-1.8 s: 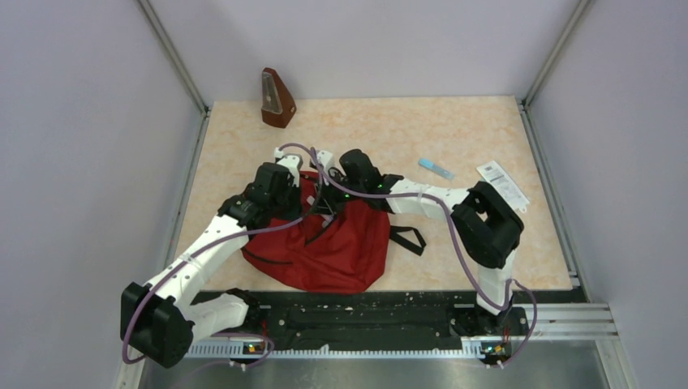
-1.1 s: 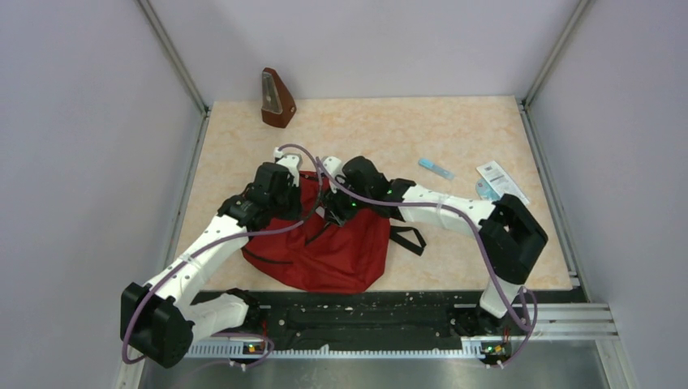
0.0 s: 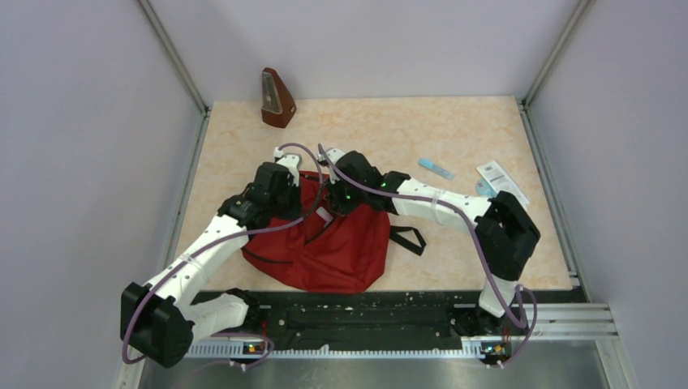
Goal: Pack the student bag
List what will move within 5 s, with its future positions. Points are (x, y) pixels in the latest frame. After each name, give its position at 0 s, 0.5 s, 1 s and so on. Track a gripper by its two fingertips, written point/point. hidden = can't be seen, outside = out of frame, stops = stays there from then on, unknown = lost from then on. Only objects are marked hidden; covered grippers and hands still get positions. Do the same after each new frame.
light blue highlighter: (435, 169) (435, 169) hidden (435, 169) (435, 169) (428, 172) (398, 169) (329, 186) (312, 206) (315, 220) hidden
robot's right gripper: (330, 208)/(330, 208) (335, 202)/(336, 201) (380, 174)/(401, 168) (418, 175)/(437, 168) (422, 169)/(437, 162) (427, 170)/(428, 169) (390, 155)/(393, 154) (323, 182)/(325, 181) (309, 202)/(311, 201) (317, 226)/(319, 224) (319, 233)/(325, 226)

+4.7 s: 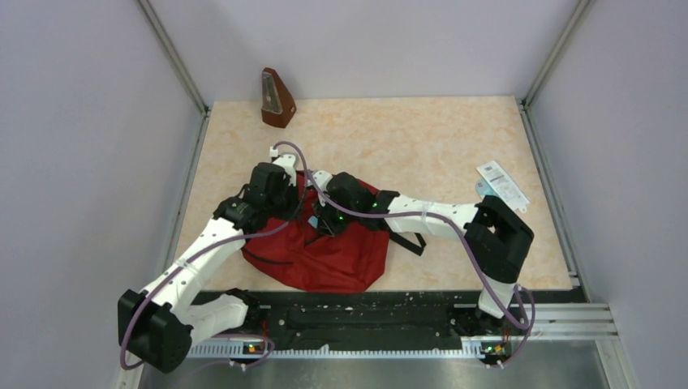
blue blister pack: (495, 202) (495, 202) (495, 202) (495, 202) (495, 202) (495, 202) (495, 202) (493, 200) (487, 195) (462, 189) (422, 190)
robot's right gripper: (321, 229)/(322, 227) (313, 228)/(323, 218) (309, 219)/(314, 215) (318, 226)/(321, 224) (323, 217)/(339, 202) (430, 165)/(460, 164) (485, 185)/(514, 195) (485, 199)/(505, 207) (476, 202)/(489, 206) (457, 204)/(463, 205) (420, 204)/(425, 204)

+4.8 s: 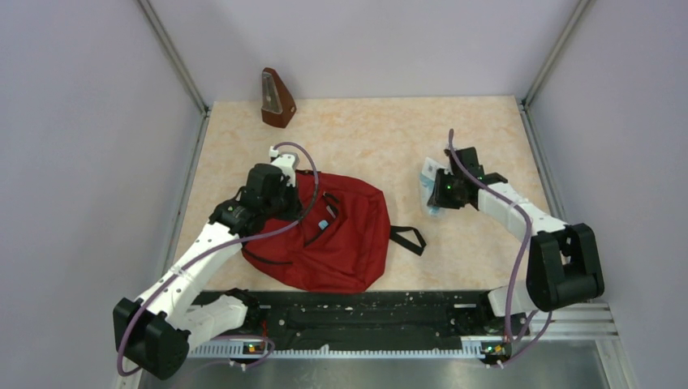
blue blister pack: (432, 187) (400, 198) (362, 196) (343, 186) (338, 185) (321, 186) (304, 187) (309, 195) (312, 202) (316, 206) (319, 208)
robot's left gripper: (302, 206)/(302, 206) (299, 206)/(301, 206) (290, 184)/(315, 184) (323, 192)/(338, 189) (332, 191)/(337, 190) (313, 189)/(313, 189) (298, 194)/(298, 194) (308, 198)/(308, 198) (312, 207)/(312, 207) (314, 218)/(314, 218) (320, 221)/(320, 221)
robot's right gripper: (431, 204)/(437, 204) (402, 211)/(407, 211) (367, 211)/(372, 210) (346, 203)/(351, 202) (342, 202)/(347, 201) (344, 203)/(365, 198) (333, 211)/(350, 207) (329, 218)/(335, 216) (332, 205)/(332, 205) (333, 200)/(333, 200) (334, 190)/(334, 190)

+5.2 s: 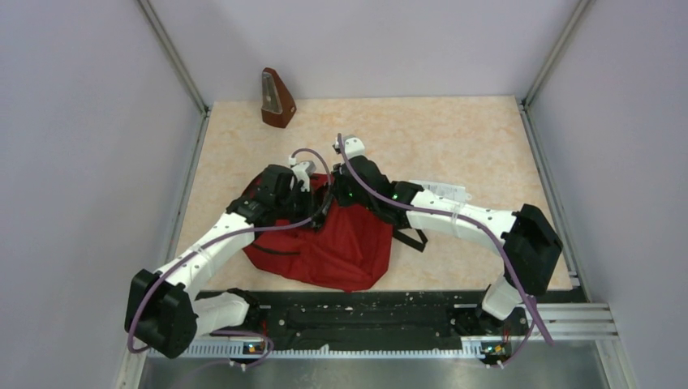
robot's left gripper: (327, 221)/(327, 221) (337, 222)/(337, 222) (307, 213)/(324, 213) (285, 201)/(309, 201) (290, 193)/(315, 195) (274, 190)/(302, 194) (271, 194)/(299, 198) stops
robot's right gripper: (333, 188)/(333, 188) (334, 190)/(334, 190) (334, 189)/(336, 189) (359, 175)/(387, 169) (454, 176)/(482, 184) (458, 188)/(477, 194) (459, 190)/(474, 194) (462, 192)/(470, 194) (463, 195)/(465, 195) (449, 202)/(449, 203) (432, 184)/(454, 182)

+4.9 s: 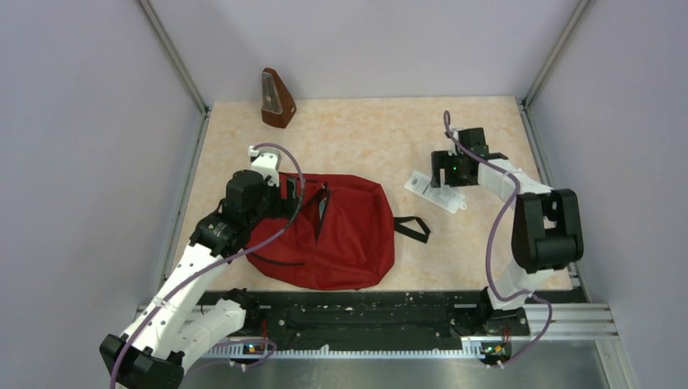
flat white packet: (435, 192) (433, 194) (430, 198) (431, 206) (429, 197) (383, 186) (362, 184) (354, 188) (305, 184) (289, 185) (300, 189)
robot's left gripper: (269, 193)/(297, 198) (270, 193)/(298, 198) (272, 194)/(300, 199) (272, 194)/(300, 199) (289, 194)/(314, 201) (340, 183)/(357, 190) (344, 188)/(357, 190) (352, 189)/(352, 189) (302, 183)/(302, 183) (278, 188)/(278, 188) (296, 191)/(296, 191)
robot's right gripper: (433, 185)/(455, 183) (423, 187)/(442, 182) (413, 198)/(434, 189) (421, 196)/(423, 196) (431, 191)/(431, 191) (384, 174)/(384, 174) (358, 173)/(358, 173) (352, 174)/(359, 172) (355, 173)/(382, 169) (322, 190)/(350, 184) (333, 194)/(338, 193)

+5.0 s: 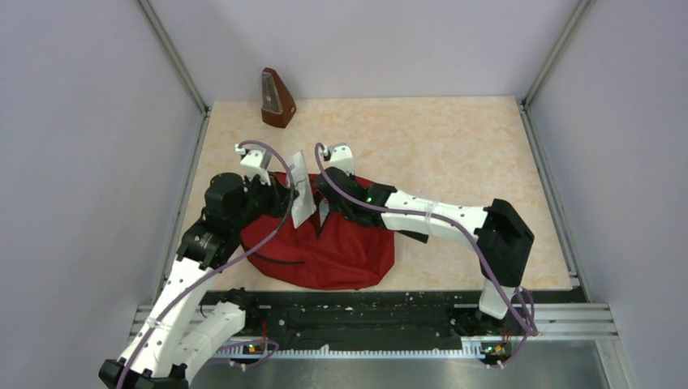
red backpack: (321, 231) (321, 231) (323, 230) (325, 230) (330, 228) (335, 227) stops
flat white packet: (301, 189) (316, 198) (322, 201) (328, 205) (334, 204) (340, 201) (343, 202) (346, 208) (347, 211) (344, 207) (339, 204)
robot's left gripper: (297, 191)/(297, 191) (311, 198)/(311, 198) (322, 206)/(322, 206) (327, 208)/(327, 208) (336, 210)/(336, 210) (337, 211)/(337, 211) (345, 212)/(345, 212) (352, 212)/(352, 212) (359, 207)/(359, 207) (332, 203)/(346, 201) (310, 207)/(329, 204)
robot's right gripper: (334, 194)/(337, 193) (340, 193)/(340, 193) (340, 191)/(340, 191) (347, 184)/(347, 184) (348, 180)/(348, 180) (358, 171)/(358, 171) (355, 169)/(355, 169) (346, 177)/(346, 177) (345, 183)/(345, 183) (348, 181)/(364, 178) (350, 202)/(360, 198)

